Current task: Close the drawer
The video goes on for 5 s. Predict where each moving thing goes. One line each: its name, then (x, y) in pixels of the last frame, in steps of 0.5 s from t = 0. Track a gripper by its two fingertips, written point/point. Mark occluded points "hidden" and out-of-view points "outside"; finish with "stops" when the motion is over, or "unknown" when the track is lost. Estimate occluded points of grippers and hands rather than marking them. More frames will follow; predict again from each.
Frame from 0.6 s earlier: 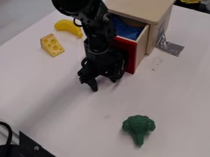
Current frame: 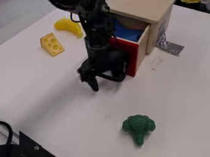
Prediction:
red-fronted wooden drawer with black handle: (122, 46) (123, 43) (124, 40) (125, 37) (125, 35) (124, 33) (123, 31) (124, 29) (126, 27) (128, 26) (128, 26)
black robot gripper: (96, 91)/(117, 82) (99, 82)/(119, 74) (102, 74)/(122, 66) (104, 66)/(124, 58) (104, 62)/(124, 54) (103, 59)/(122, 51) (102, 55)/(120, 47) (102, 51)/(121, 43) (104, 48)/(122, 40) (104, 49)/(123, 41) (99, 53)/(121, 46)

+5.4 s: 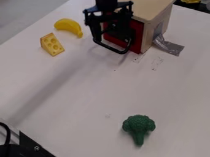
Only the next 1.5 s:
black robot gripper: (98, 43)/(122, 38) (97, 49)/(126, 46) (88, 69)/(121, 65) (83, 77)/(118, 72)

